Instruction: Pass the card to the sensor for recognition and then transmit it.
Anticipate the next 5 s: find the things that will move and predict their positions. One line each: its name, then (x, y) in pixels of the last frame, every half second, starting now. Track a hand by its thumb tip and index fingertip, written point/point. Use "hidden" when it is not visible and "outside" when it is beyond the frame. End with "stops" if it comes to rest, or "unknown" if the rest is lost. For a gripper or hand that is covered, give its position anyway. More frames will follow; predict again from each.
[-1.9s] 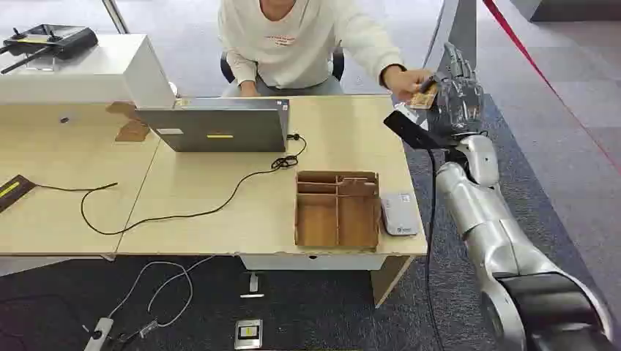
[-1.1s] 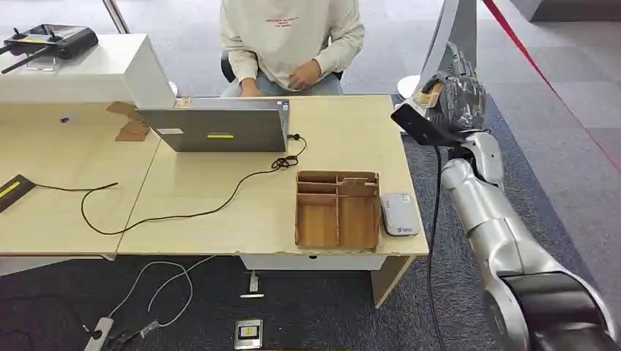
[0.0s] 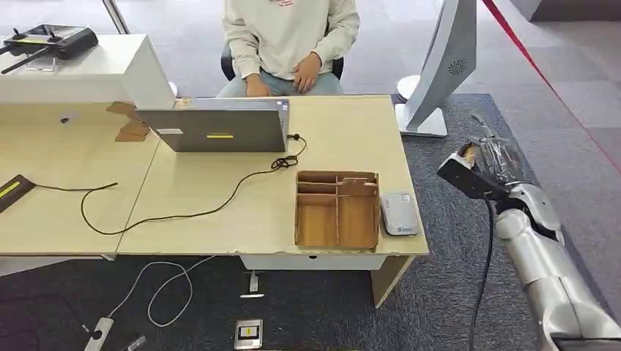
yellow card: (470, 157) (470, 182) (439, 174) (432, 178) (429, 185) (434, 201) (427, 200) (418, 201) (414, 205) (414, 208) (420, 198)
right robot hand: (472, 161)/(461, 153) (472, 185)/(462, 179) (441, 176)/(432, 170) (435, 181)/(425, 175) (432, 188)/(421, 182) (437, 204)/(428, 198) (430, 202)/(420, 197) (421, 203)/(411, 198) (417, 207)/(407, 202) (417, 210)/(407, 206) (423, 200)/(413, 196)

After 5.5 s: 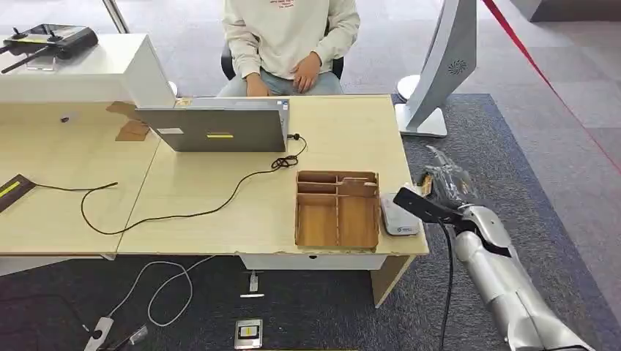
yellow card: (427, 185) (431, 161) (411, 92) (391, 87) (382, 90) (367, 97) (342, 103) (317, 109) (341, 112) stops
right robot hand: (430, 188)/(420, 182) (435, 164)/(425, 157) (415, 94)/(406, 87) (397, 90)/(386, 82) (392, 95)/(378, 86) (404, 103)/(391, 83) (421, 109)/(413, 74) (439, 115)/(435, 64) (437, 155)/(427, 98) (414, 182)/(401, 125) (387, 182)/(378, 127)
human hand on the right: (292, 72)/(294, 87) (318, 44)/(321, 52) (359, 80)/(378, 94) (368, 84)/(383, 84) (373, 90)/(386, 83) (360, 94)/(370, 91) (337, 97)/(342, 100) (313, 99)/(314, 109) (362, 105)/(377, 116) (363, 111)/(379, 123) (365, 111)/(380, 122)

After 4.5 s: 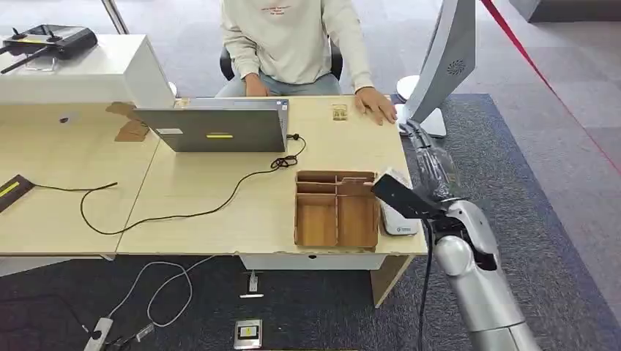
right robot hand: (414, 182)/(401, 125) (387, 182)/(378, 127) (373, 182)/(364, 131) (365, 184)/(354, 139) (365, 181)/(351, 137) (368, 179)/(354, 134) (378, 183)/(365, 137) (377, 185)/(364, 138) (373, 187)/(360, 142) (369, 188)/(356, 146) (365, 189)/(354, 153)

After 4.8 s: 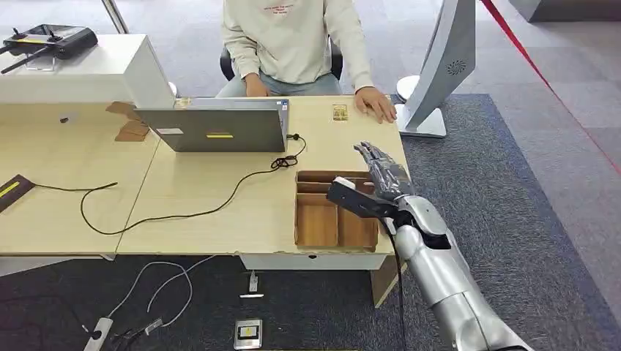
brown card: (355, 185) (356, 185) (356, 184) (368, 165) (380, 146) (382, 119) (370, 81) (358, 62) (353, 51) (349, 57) (344, 83)
right robot hand: (367, 189)/(354, 147) (363, 188)/(354, 162) (360, 186)/(353, 177) (373, 166)/(366, 156) (385, 146)/(379, 135) (388, 119)/(382, 107) (377, 82)/(370, 68) (366, 64)/(358, 54) (371, 75)/(362, 33) (434, 117)/(436, 65) (530, 177)/(549, 147)
human hand on the right: (366, 112)/(380, 123) (366, 112)/(380, 123) (366, 112)/(380, 123) (367, 107)/(384, 116) (368, 103)/(387, 110) (366, 94)/(385, 96) (360, 79)/(375, 73) (352, 67)/(365, 62) (348, 53)/(360, 51) (342, 57)/(355, 58) (336, 78)/(350, 84)

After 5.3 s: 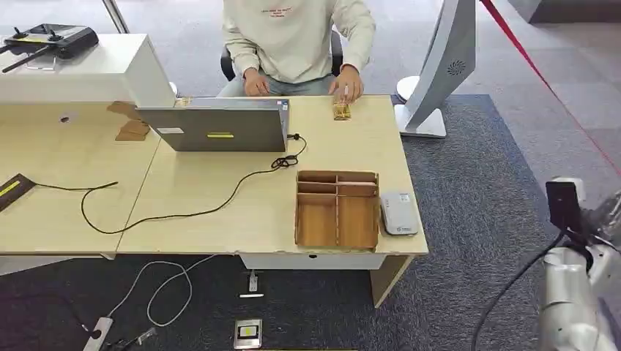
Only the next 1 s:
human hand on the left: (269, 89)/(264, 95) (260, 94)/(248, 105) (259, 93)/(248, 104)
human hand on the right: (332, 91)/(347, 100) (328, 104)/(340, 117) (328, 104)/(342, 117)

